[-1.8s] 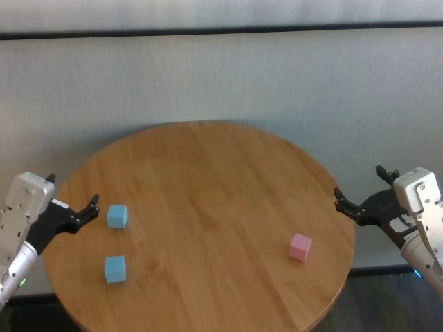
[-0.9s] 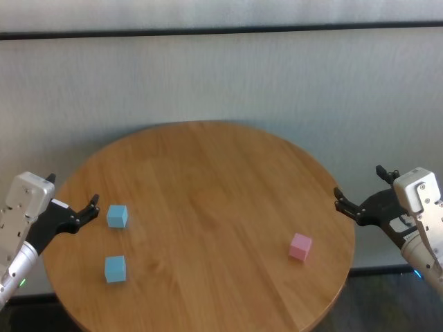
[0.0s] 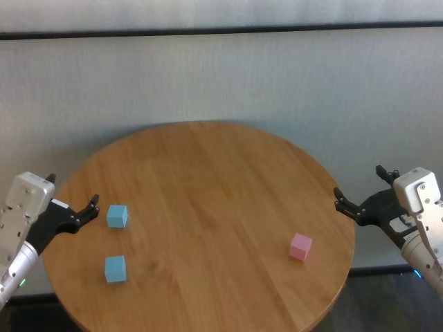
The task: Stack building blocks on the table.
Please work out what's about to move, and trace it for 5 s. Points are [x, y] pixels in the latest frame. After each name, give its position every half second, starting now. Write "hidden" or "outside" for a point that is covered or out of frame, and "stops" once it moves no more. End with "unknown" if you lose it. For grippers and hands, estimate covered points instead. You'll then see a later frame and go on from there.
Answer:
robot's left gripper: [72, 187] [79, 195] [80, 214] [100, 244] [120, 262] [118, 271] [116, 267] [125, 272] [122, 274] [117, 267] [118, 263]

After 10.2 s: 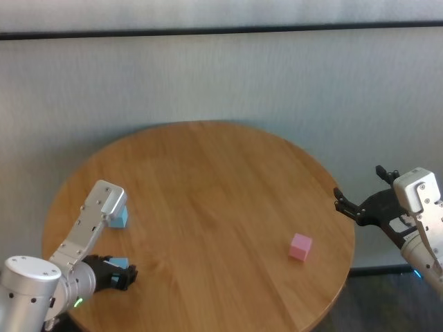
light blue cube: [118, 270] [122, 266] [129, 263] [141, 253] [161, 250] [179, 250] [187, 256] [197, 262] [198, 264] [199, 266] [200, 268]
robot's left gripper: [120, 264] [126, 261] [135, 256] [147, 247] [169, 246] [187, 245] [195, 252] [205, 261] [208, 261] stops

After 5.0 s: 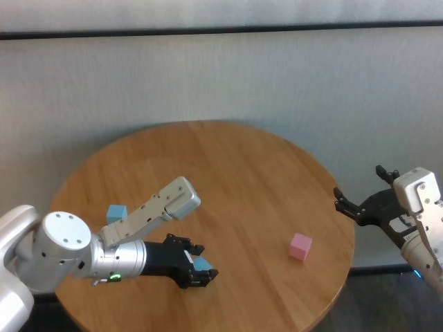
light blue cube: [200, 268] [188, 275] stops
robot's left gripper: [209, 261] [208, 261] [196, 230] [139, 178] [105, 170] [108, 171] stops
robot's right gripper: [361, 183] [361, 182] [361, 183] [361, 182] [361, 183] [350, 186] [314, 218] [309, 227] [310, 236] [312, 245] [307, 245]

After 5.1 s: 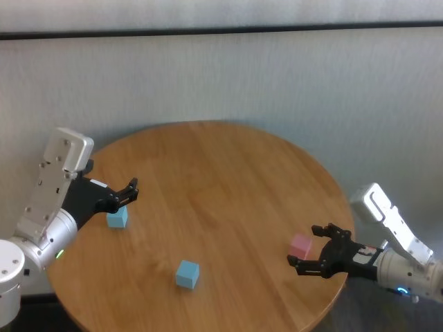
pink cube: [300, 247] [300, 247] [300, 247] [301, 247] [301, 246] [301, 246] [284, 243] [256, 239] [225, 237] [204, 250] [193, 255]
robot's right gripper: [306, 245] [304, 243] [301, 242] [301, 242] [300, 242] [301, 242] [295, 243] [255, 239] [224, 236] [203, 250] [190, 254]

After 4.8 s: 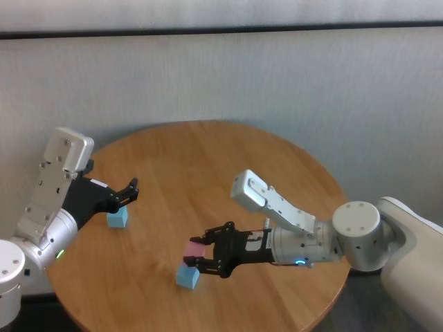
pink cube: [195, 254] [190, 257] [188, 259] [187, 261] stops
robot's right gripper: [193, 253] [189, 257] [187, 258] [186, 260] [186, 261] [186, 262] [185, 262] [185, 261] [185, 261] [190, 244] [208, 203]

